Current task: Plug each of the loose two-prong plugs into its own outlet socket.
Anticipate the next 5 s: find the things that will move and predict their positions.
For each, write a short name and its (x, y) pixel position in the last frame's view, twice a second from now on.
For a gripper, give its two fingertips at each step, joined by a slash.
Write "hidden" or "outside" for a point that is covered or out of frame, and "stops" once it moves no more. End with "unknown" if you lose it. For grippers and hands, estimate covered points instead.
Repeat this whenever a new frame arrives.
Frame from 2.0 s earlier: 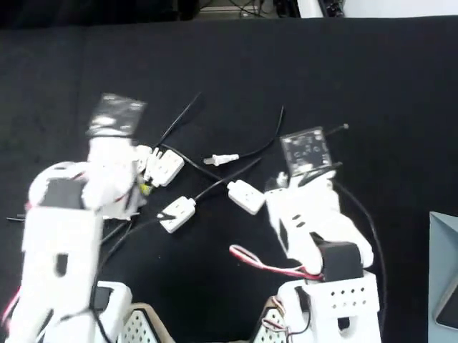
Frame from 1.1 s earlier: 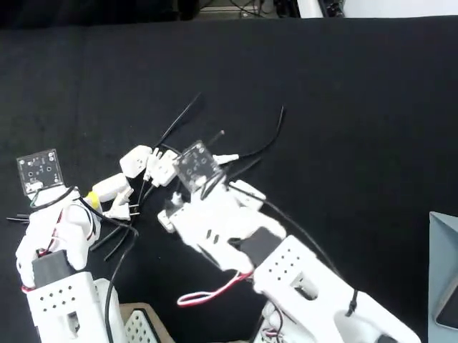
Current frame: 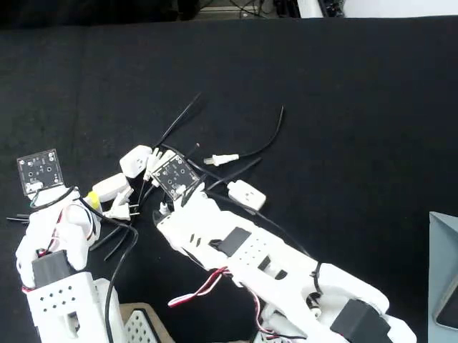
white two-prong plug with black cord: (166, 212) (167, 206) (169, 209) (168, 209) (168, 211) (168, 215) (175, 214) (188, 220) (199, 230) (194, 219) (189, 206)
left gripper: (84, 196)/(93, 194) (84, 196)/(93, 194) (84, 196)/(93, 194) (84, 196)/(93, 194) (84, 196)/(93, 194) (84, 196)/(93, 194) (85, 197)/(94, 195) (85, 197)/(94, 197) (85, 197)/(94, 197) (85, 197)/(94, 197) (109, 184)/(121, 183)
right gripper: (161, 215)/(171, 207) (162, 209)/(172, 201) (164, 212)/(174, 204) (163, 212)/(173, 204) (163, 215)/(173, 206) (163, 219)/(173, 210) (170, 218)/(180, 210) (183, 224)/(193, 216) (194, 234)/(204, 225) (188, 221)/(199, 213) (181, 208)/(193, 200)

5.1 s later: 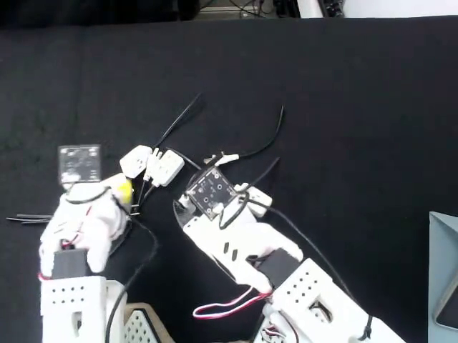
white two-prong plug with black cord: (188, 204) (192, 205) (192, 211) (192, 213) (203, 227) (202, 226) (201, 226) (204, 226) (212, 226) (215, 226) (217, 226)
white outlet socket with black cord: (253, 199) (253, 199) (253, 199) (253, 199) (253, 199) (253, 199) (253, 199) (256, 199) (262, 197) stops
left gripper: (114, 180)/(127, 180) (162, 179)/(180, 183) (169, 177)/(188, 182) (167, 180)/(188, 191) (89, 172)/(111, 167) (89, 173)/(111, 168) (89, 174)/(111, 169) (90, 175)/(111, 170) (90, 177)/(112, 171) (106, 181)/(129, 181) (126, 186)/(152, 193)
right gripper: (180, 205)/(192, 197) (185, 207)/(196, 199) (186, 214)/(197, 206) (187, 216)/(198, 208) (196, 229)/(207, 222) (195, 229)/(206, 221) (194, 228)/(206, 220) (197, 228)/(209, 220) (206, 229)/(217, 221) (217, 224)/(231, 216) (230, 217)/(246, 208)

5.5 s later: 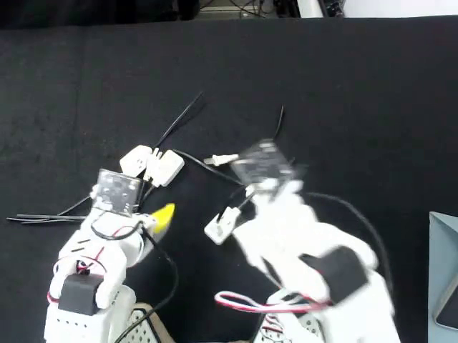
white two-prong plug with black cord: (219, 226) (221, 224) (223, 222) (225, 221) hidden hidden hidden hidden (156, 106) stops
white outlet socket with black cord: (223, 225) (224, 225) (225, 225) (224, 220) (213, 190) (187, 126) (173, 88) (165, 99) (157, 109) stops
left gripper: (145, 191)/(174, 204) (166, 203)/(192, 218) (187, 215)/(210, 231) (205, 222)/(224, 237) (203, 196)/(217, 208) (176, 139)/(193, 147) (164, 101)/(180, 105) (152, 97)/(172, 98) (140, 93)/(163, 90) (107, 76)/(131, 71) (94, 111)/(117, 109)
right gripper: (242, 211)/(262, 201) (263, 206)/(281, 199) (284, 201)/(300, 197) (301, 197)/(316, 196) (300, 197)/(315, 196) (300, 197)/(315, 197) (300, 197)/(315, 196) (301, 196)/(316, 196) (301, 195)/(316, 196) (300, 192)/(315, 193) (274, 183)/(291, 181)

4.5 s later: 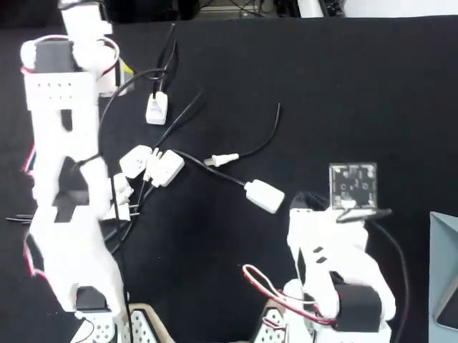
white two-prong plug with black cord: (222, 159) (222, 159) (222, 159) (222, 159) hidden hidden (222, 159) (221, 157) (218, 155) (222, 197) (225, 231)
left gripper: (107, 76)/(131, 71) (94, 111)/(117, 109) (104, 154)/(122, 152) (112, 170)/(126, 168) (114, 174)/(127, 173) (114, 175)/(127, 174) (114, 175)/(127, 174) (114, 175)/(127, 174) (114, 175)/(127, 174) (110, 175)/(124, 174) (101, 175)/(115, 173)
right gripper: (300, 192)/(315, 193) (274, 183)/(291, 181) (251, 170)/(268, 172) (229, 157)/(243, 167) (219, 151)/(231, 166) (221, 151)/(230, 167) (224, 151)/(230, 165) (222, 151)/(228, 161) (218, 148)/(227, 155) (217, 194)/(227, 192) (218, 231)/(227, 223)

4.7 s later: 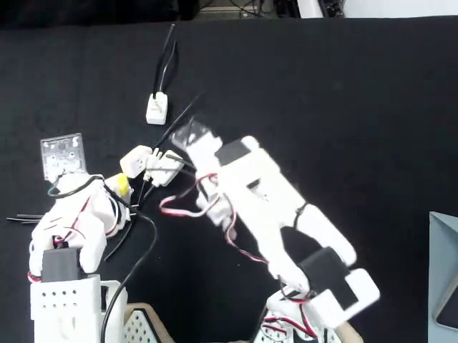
white two-prong plug with black cord: (224, 218) (226, 239) (228, 255) (230, 259) hidden hidden (183, 204) (187, 205) (194, 207) (242, 189) (251, 186)
left gripper: (109, 175)/(122, 174) (95, 175)/(109, 172) (87, 175)/(101, 171) (86, 175)/(100, 171) (93, 171)/(109, 167) (112, 160)/(132, 157) (131, 150)/(155, 147) (141, 153)/(166, 155) (137, 157)/(160, 160) (125, 158)/(149, 160) (143, 162)/(168, 167)
right gripper: (217, 218)/(227, 211) (218, 239)/(227, 231) (220, 255)/(229, 247) (215, 245)/(224, 237) (198, 220)/(208, 212) (187, 213)/(198, 205) (177, 207)/(188, 198) (181, 208)/(192, 199) (188, 210)/(198, 202) (236, 191)/(247, 186) (244, 188)/(256, 183)

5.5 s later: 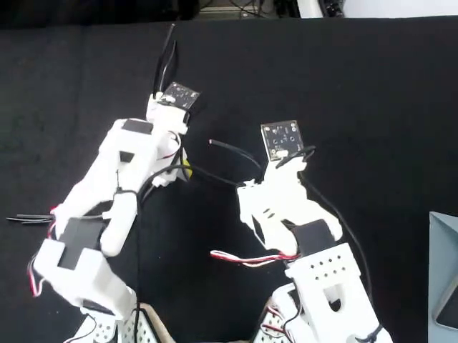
white two-prong plug with black cord: (250, 186) (250, 189) (250, 189) (250, 189) (250, 189) (232, 184) (185, 204) (163, 218) (159, 219) stops
white outlet socket with black cord: (167, 169) (167, 169) (165, 189) (160, 214) (159, 227) stops
left gripper: (162, 166)/(188, 175) (157, 161)/(182, 170) (155, 181)/(179, 191) (151, 206)/(176, 216) (149, 218)/(176, 227) (109, 204)/(129, 205) (92, 201)/(106, 199) (84, 199)/(97, 197) (76, 198)/(88, 194) stops
right gripper: (244, 188)/(255, 184) (244, 190)/(255, 186) (244, 190)/(255, 186) (244, 190)/(255, 186) (244, 190)/(255, 186) (225, 186)/(237, 180) (180, 207)/(190, 199) (159, 222)/(167, 213) (155, 223)/(163, 214) stops

